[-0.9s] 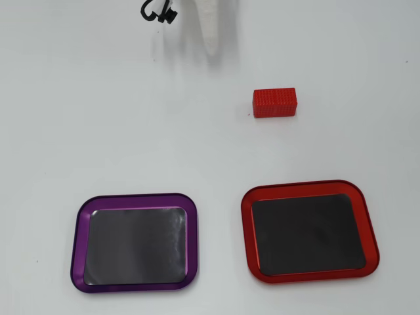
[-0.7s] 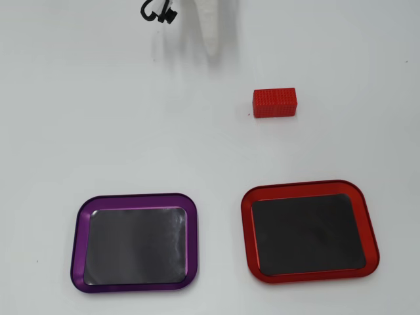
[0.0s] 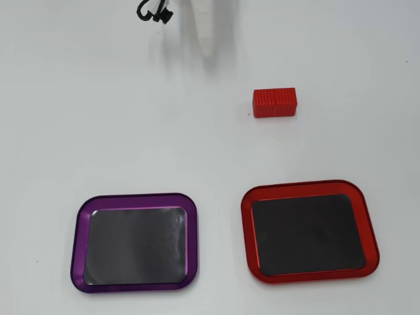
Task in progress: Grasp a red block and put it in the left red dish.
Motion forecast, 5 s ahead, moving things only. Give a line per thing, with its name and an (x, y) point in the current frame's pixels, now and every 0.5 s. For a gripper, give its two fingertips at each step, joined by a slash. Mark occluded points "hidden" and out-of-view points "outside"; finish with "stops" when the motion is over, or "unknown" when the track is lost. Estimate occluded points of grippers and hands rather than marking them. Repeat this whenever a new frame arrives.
red block: (275, 103) (275, 103) (275, 103) (273, 97) (270, 90) (297, 41) (311, 47) (308, 166) (306, 214) (306, 244) (306, 244)
gripper: (199, 46)/(199, 46) (200, 29)/(200, 31) (262, 40)/(278, 67) (266, 79)/(280, 108) (265, 86)/(270, 96) (291, 68)/(295, 71) (308, 52)/(314, 47) (304, 187)/(309, 189) (298, 200)/(305, 203) (286, 172)/(297, 179) (262, 12)/(289, 9)

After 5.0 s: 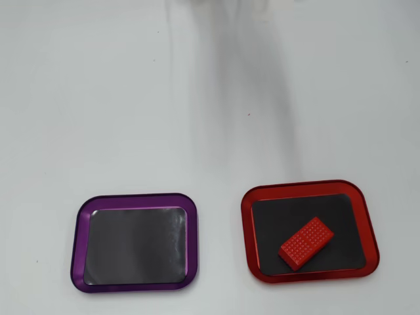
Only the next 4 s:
gripper: (262, 12)/(289, 9) outside (201, 51)/(200, 59) (202, 48)/(201, 56) (201, 46)/(201, 46) stops

